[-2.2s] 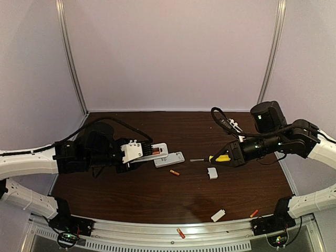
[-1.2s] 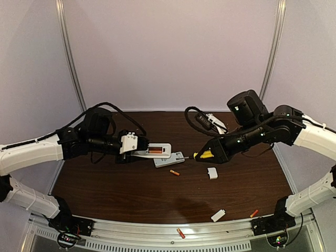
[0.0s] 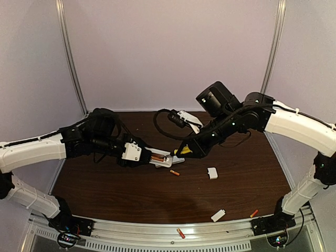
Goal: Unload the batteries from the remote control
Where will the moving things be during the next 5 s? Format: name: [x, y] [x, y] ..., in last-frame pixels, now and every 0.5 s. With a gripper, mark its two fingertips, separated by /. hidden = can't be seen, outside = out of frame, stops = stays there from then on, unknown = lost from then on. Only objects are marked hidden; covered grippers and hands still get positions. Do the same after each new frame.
white remote with open battery compartment: [154, 157] [155, 160] [157, 162] [156, 164] [155, 165] [154, 166] [153, 163] stops
yellow-handled screwdriver: [179, 152] [179, 154] [178, 156] [177, 157] [175, 159] [174, 160] [173, 156] [172, 155] stops
orange battery: [158, 159] [158, 161] [159, 163] [158, 165] [157, 167] [156, 168] [156, 165] stops
robot's left gripper: [151, 149]/[148, 162] [150, 151]/[147, 164] [153, 153]/[149, 166] [153, 157]/[148, 170] [152, 160]/[147, 173] [150, 156]/[146, 168] [150, 154]/[146, 166] stops
robot's right gripper: [178, 155]/[180, 153] [178, 156]/[181, 154] [178, 160]/[180, 157] [177, 165]/[179, 162] [175, 168]/[177, 166] [173, 164]/[175, 162] [172, 160]/[174, 158] [171, 158]/[173, 157] stops

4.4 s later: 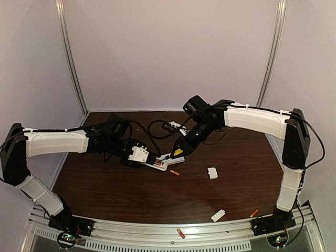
white remote with open battery compartment: [153, 162] [153, 162] [152, 160] [152, 156] [151, 149] [149, 142] [144, 136] [139, 137] [132, 139] [125, 150] [120, 167]
yellow-handled screwdriver: [173, 154] [173, 153] [172, 152] [171, 149] [171, 144] [173, 138] [179, 129] [189, 125] [202, 129] [210, 141] [214, 153]
orange battery: [156, 163] [156, 163] [156, 161] [157, 179] [158, 186] stops
robot's left gripper: [150, 153]/[146, 165] [150, 153]/[146, 164] [150, 151]/[147, 163] [149, 148]/[146, 159] [149, 142]/[147, 154] [146, 136]/[145, 148] [138, 129]/[140, 142] [133, 130]/[137, 142] [125, 137]/[133, 145] [118, 151]/[128, 155] [113, 169]/[123, 171]
robot's right gripper: [172, 158]/[174, 157] [172, 157]/[174, 156] [172, 156]/[173, 155] [169, 152]/[170, 153] [169, 147]/[170, 148] [171, 141]/[173, 142] [178, 129]/[180, 130] [187, 124]/[189, 124] [198, 128]/[201, 128] [211, 145]/[214, 145] [217, 156]/[220, 157]

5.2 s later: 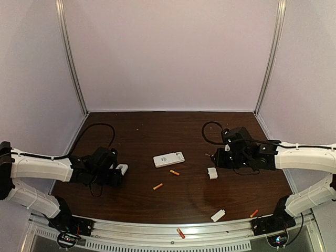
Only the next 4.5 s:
yellow-handled screwdriver: [216, 158] [210, 161] [206, 163] [201, 165] [198, 168] [193, 173] [189, 173] stops
robot's left gripper: [112, 176]/[122, 177] [109, 177]/[127, 179] [107, 174]/[126, 175] [106, 166]/[125, 168] [103, 165]/[123, 167] [101, 166]/[120, 168] [94, 150]/[115, 152] [73, 116]/[95, 118] [56, 111]/[79, 112] [46, 119]/[68, 119]
robot's right gripper: [212, 159]/[215, 159] [206, 161]/[209, 162] [202, 162]/[205, 162] [198, 161]/[201, 161] [197, 163]/[200, 164] [193, 160]/[204, 162] [195, 129]/[216, 132] [227, 101]/[249, 106] [253, 108]/[272, 117] [264, 117]/[281, 128]

